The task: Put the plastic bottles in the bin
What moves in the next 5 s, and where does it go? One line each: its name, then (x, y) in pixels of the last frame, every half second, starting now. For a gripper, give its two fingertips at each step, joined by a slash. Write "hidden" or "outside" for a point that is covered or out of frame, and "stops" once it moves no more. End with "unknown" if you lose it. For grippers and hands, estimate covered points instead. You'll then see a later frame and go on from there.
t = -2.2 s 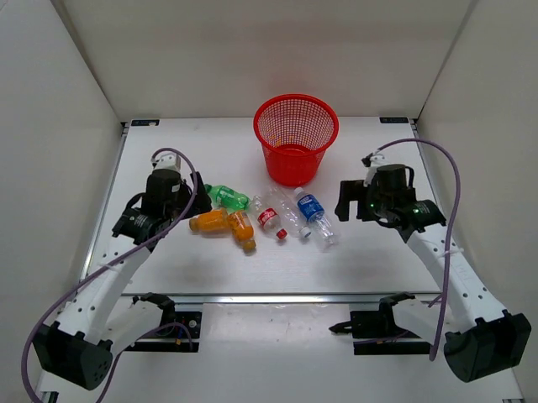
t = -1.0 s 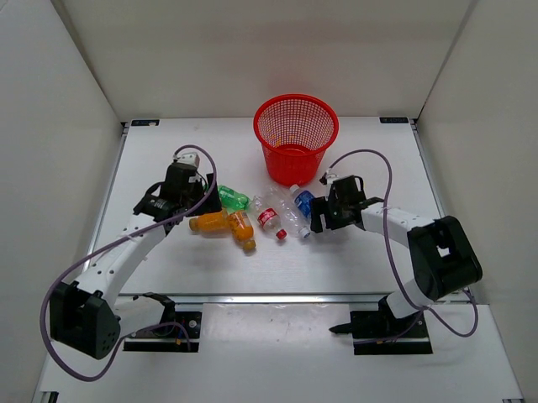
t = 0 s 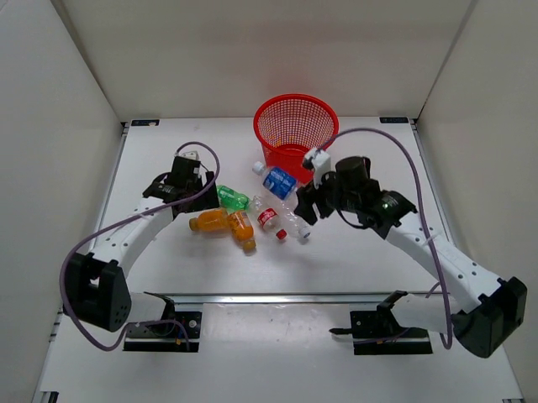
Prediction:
blue-label water bottle: (284, 186) (301, 89) (299, 131) (309, 139) (299, 146) stops
green bottle: (228, 197) (228, 197) (228, 197) (229, 197) (229, 190) (257, 137) (287, 106) (280, 135) (289, 135) stops
clear unlabeled bottle: (289, 212) (289, 212) (289, 212) (289, 209) (289, 209) (289, 209) (289, 209) (289, 209) (289, 209) (293, 211) (291, 190)
robot's left gripper: (187, 207)/(215, 203) (189, 203)/(215, 194) (197, 201)/(221, 188) (214, 200)/(237, 188) (217, 191)/(237, 181) (224, 98)/(249, 87) (276, 100)/(304, 95) (238, 118)/(269, 115) (175, 208)/(202, 197) (171, 230)/(196, 216) (179, 232)/(203, 219)
robot's right gripper: (296, 209)/(309, 197) (305, 112)/(321, 103) (297, 124)/(322, 110) (329, 150)/(359, 142) (355, 175)/(386, 174) (355, 205)/(385, 206) (332, 213)/(361, 210) (298, 216)/(322, 207) (280, 212)/(299, 202) (281, 210)/(293, 205) (281, 216)/(293, 206)

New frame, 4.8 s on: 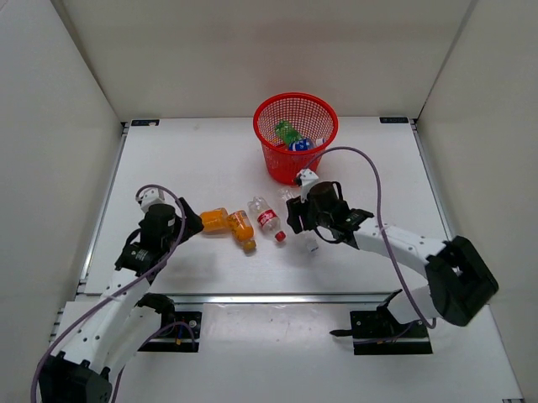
clear unlabeled bottle: (299, 218) (279, 148) (283, 127) (279, 129) (278, 129) (278, 129) (278, 129) (278, 129) (276, 133) stops
red-label cola bottle: (266, 218) (271, 216) (268, 217) (268, 217) (268, 217) (269, 217) (269, 206) (294, 114) (294, 131) (294, 138) (294, 138)
robot's left gripper: (175, 232)/(200, 218) (182, 233)/(206, 220) (185, 223)/(211, 215) (205, 211)/(232, 206) (256, 208)/(283, 206) (255, 216)/(280, 213) (261, 206)/(280, 206) (280, 98)/(303, 100) (284, 112)/(312, 113) (216, 172)/(246, 171) (171, 234)/(195, 218)
robot's right gripper: (288, 221)/(300, 214) (277, 162)/(290, 149) (284, 115)/(306, 100) (296, 125)/(324, 109) (376, 182)/(408, 185) (379, 198)/(410, 203) (373, 205)/(403, 210) (361, 207)/(390, 209) (348, 205)/(376, 203) (291, 222)/(314, 205) (245, 230)/(261, 210)

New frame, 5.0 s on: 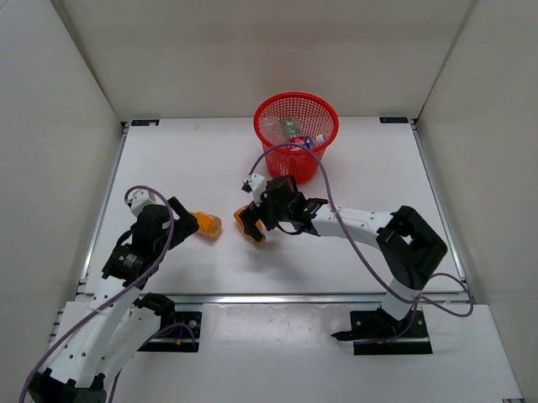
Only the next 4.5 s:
orange juice bottle: (250, 224) (250, 217) (278, 130) (312, 133) (317, 135) stops
orange juice bottle: (203, 223) (203, 223) (203, 223) (203, 223) (203, 223) (203, 223) (226, 169) (292, 81) (304, 111) (306, 122)
robot's left gripper: (171, 234)/(195, 218) (173, 236)/(197, 219) (181, 241)/(202, 223) (184, 238)/(204, 220) (189, 231)/(208, 213) (201, 228)/(215, 216) (220, 174)/(238, 166) (289, 93)/(308, 87) (292, 118)/(319, 114) (172, 188)/(200, 177)
robot's right gripper: (245, 230)/(261, 210) (246, 232)/(255, 221) (257, 141)/(272, 127) (295, 127)/(321, 113) (317, 142)/(348, 129) (363, 168)/(394, 167) (385, 184)/(416, 189) (392, 203)/(422, 212) (388, 207)/(418, 215) (381, 199)/(411, 205)

